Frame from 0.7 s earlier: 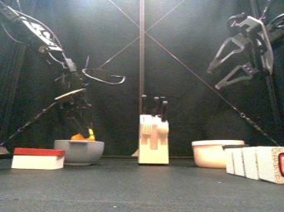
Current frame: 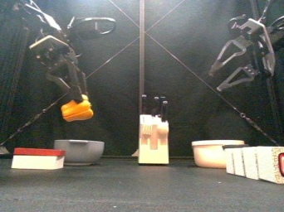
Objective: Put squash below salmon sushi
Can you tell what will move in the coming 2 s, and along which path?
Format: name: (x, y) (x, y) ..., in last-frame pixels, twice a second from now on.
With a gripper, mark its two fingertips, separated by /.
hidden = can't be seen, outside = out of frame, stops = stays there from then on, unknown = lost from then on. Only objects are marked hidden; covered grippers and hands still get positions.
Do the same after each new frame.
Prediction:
yellow bell pepper: (77, 110) (30, 123) (2, 143) (5, 148) (5, 154)
robot's left gripper: (95, 98)/(87, 97) (63, 115)/(39, 104) (45, 135)/(10, 124) (48, 138)/(11, 127) (53, 136)/(16, 125)

